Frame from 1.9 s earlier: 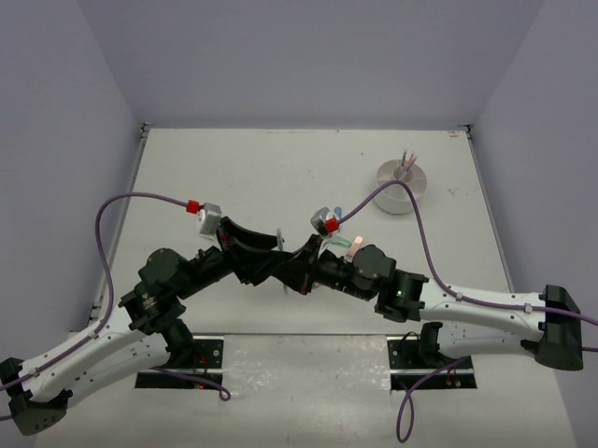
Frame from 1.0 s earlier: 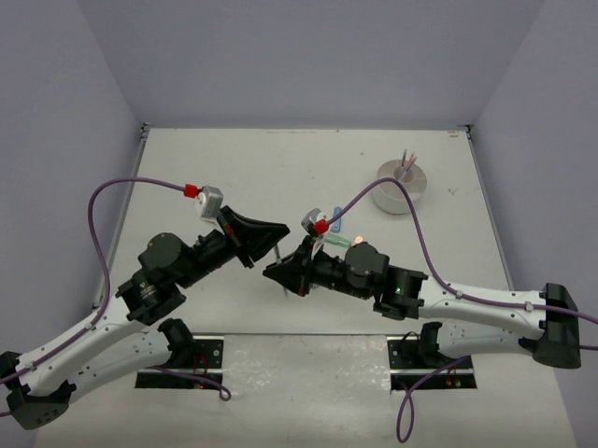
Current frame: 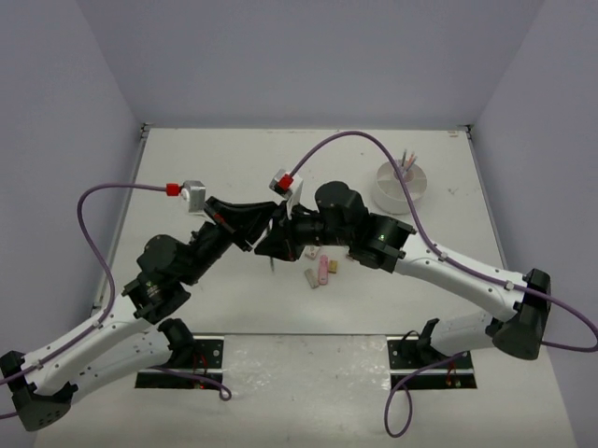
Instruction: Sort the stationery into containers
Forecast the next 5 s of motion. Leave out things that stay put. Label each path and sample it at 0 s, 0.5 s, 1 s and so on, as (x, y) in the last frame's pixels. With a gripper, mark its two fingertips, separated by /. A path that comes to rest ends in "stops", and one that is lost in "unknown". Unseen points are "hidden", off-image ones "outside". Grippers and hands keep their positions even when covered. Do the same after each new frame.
green pen: (270, 241) (277, 228) hidden hidden hidden hidden (396, 167) stops
robot's left gripper: (279, 207)/(280, 207) (255, 180)/(282, 194) (222, 216)/(256, 223) (217, 232)/(251, 242) (216, 233)/(250, 244) (214, 233)/(248, 243) stops
robot's right gripper: (257, 246)/(257, 244) (261, 232)/(262, 231) (389, 155)/(391, 156) (417, 154)/(418, 155) (408, 154)/(415, 157) (397, 153)/(415, 160) (343, 190)/(375, 194) (322, 203)/(344, 205) (335, 211)/(347, 212) (338, 217)/(343, 217) (335, 207)/(341, 208)

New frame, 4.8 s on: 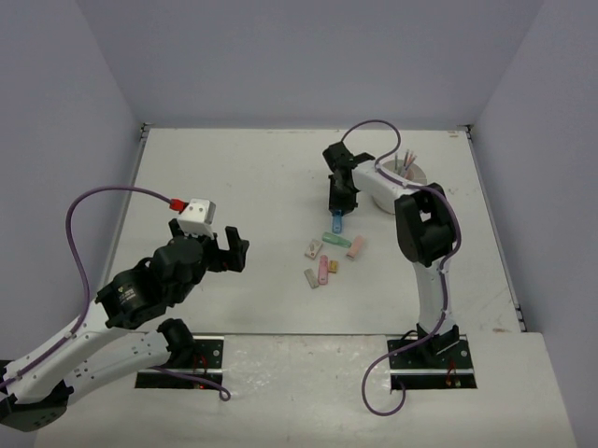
blue highlighter: (337, 220) hidden hidden hidden hidden hidden hidden (387, 175) stops
green highlighter: (336, 240) (336, 240) (336, 240) (336, 240) (336, 240) (336, 240) (336, 240) (336, 240) (337, 240) (337, 240) (337, 226)
robot's right gripper: (336, 214)/(342, 215) (345, 164)/(351, 164) (380, 136)/(386, 136) (385, 142)/(392, 142) (387, 151)/(393, 151) (382, 155)/(398, 154) (338, 155)/(368, 149) (331, 240)/(347, 229) (330, 242)/(341, 231) (327, 240)/(332, 234) (328, 230)/(333, 226)

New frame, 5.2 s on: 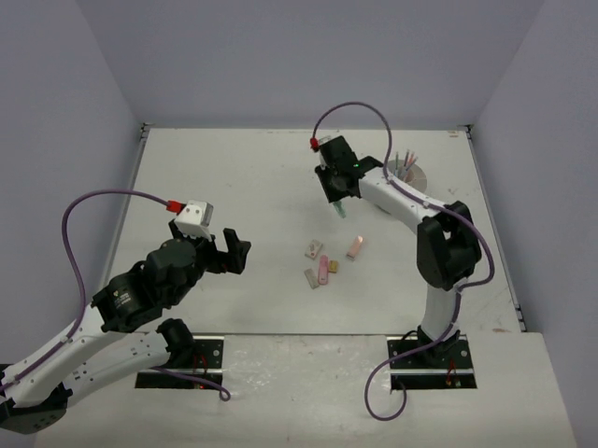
green highlighter: (338, 206) hidden hidden hidden hidden hidden hidden hidden (389, 173) stops
robot's right gripper: (332, 197)/(338, 194) (379, 142)/(386, 144) (390, 144)/(396, 147) (392, 146)/(398, 149) (390, 149)/(397, 152) (385, 151)/(402, 158) (349, 143)/(374, 146) (320, 239)/(336, 238) (317, 254)/(328, 254) (320, 258)/(328, 259) (323, 258)/(329, 258)

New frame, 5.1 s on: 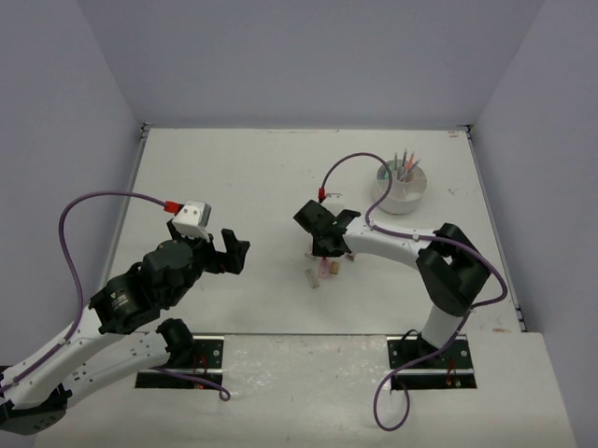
pink highlighter: (324, 264) (352, 193) hidden hidden hidden (384, 175) (385, 178) hidden (385, 179) stops
robot's right gripper: (323, 251)/(329, 251) (360, 162)/(367, 163) (385, 147)/(391, 148) (395, 144)/(401, 145) (395, 147)/(400, 148) (392, 149)/(403, 151) (380, 143)/(401, 146) (327, 175)/(355, 170) (337, 259)/(355, 258) (331, 261)/(346, 263) (335, 267)/(339, 268)

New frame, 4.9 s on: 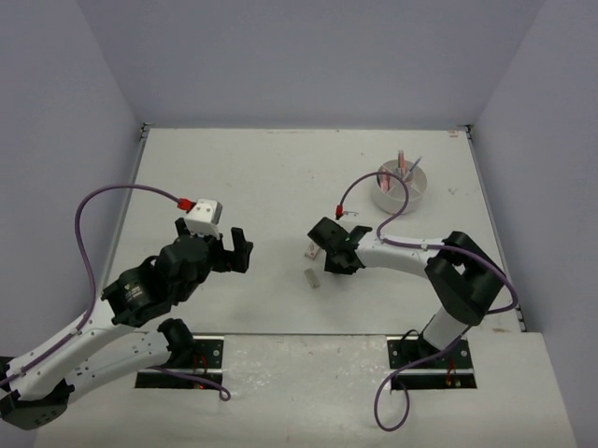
small yellow eraser: hidden hidden hidden hidden hidden (330, 195) (364, 161) (375, 159) (387, 157) hidden hidden
robot's left gripper: (215, 236)/(251, 243) (226, 239)/(260, 245) (297, 250)/(317, 251) (312, 250)/(318, 250) (318, 251)/(318, 251) (329, 188)/(330, 188) (373, 152)/(374, 152) (384, 143)/(384, 143) (388, 150)/(389, 150) (391, 154)/(392, 154) (383, 155)/(395, 159)
robot's right gripper: (333, 267)/(341, 268) (327, 262)/(331, 262) (314, 259)/(317, 257) (314, 259)/(317, 257) (313, 259)/(322, 254) (342, 253)/(372, 252) (383, 258)/(412, 262) (397, 267)/(423, 271) stops

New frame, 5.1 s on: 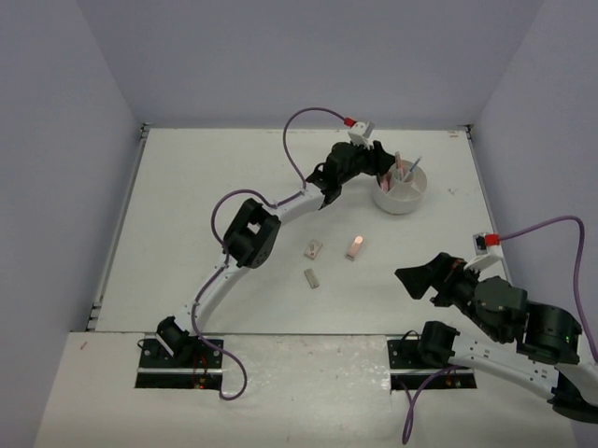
grey oblong eraser: (311, 278) (311, 278) (311, 278) (311, 278) (313, 281) hidden (332, 259) (333, 258) (335, 249) (342, 234) (349, 161)
robot's left gripper: (383, 155)/(395, 158) (338, 123)/(366, 122) (240, 181)/(273, 176) (218, 205)/(251, 202) (233, 218)/(263, 217) (296, 251)/(314, 252) (324, 254)/(332, 255) (322, 245)/(332, 245) (330, 248)/(335, 248) (340, 236)/(341, 236) (355, 151)/(355, 151)
robot's right gripper: (398, 269)/(423, 273) (368, 267)/(399, 266) (318, 270)/(339, 266) (307, 279)/(319, 275) (310, 281)/(314, 280) (322, 260)/(326, 259) (332, 258)/(336, 257) (334, 259)/(337, 259) (331, 258)/(334, 257) (322, 259)/(352, 253) (367, 248)/(399, 252)

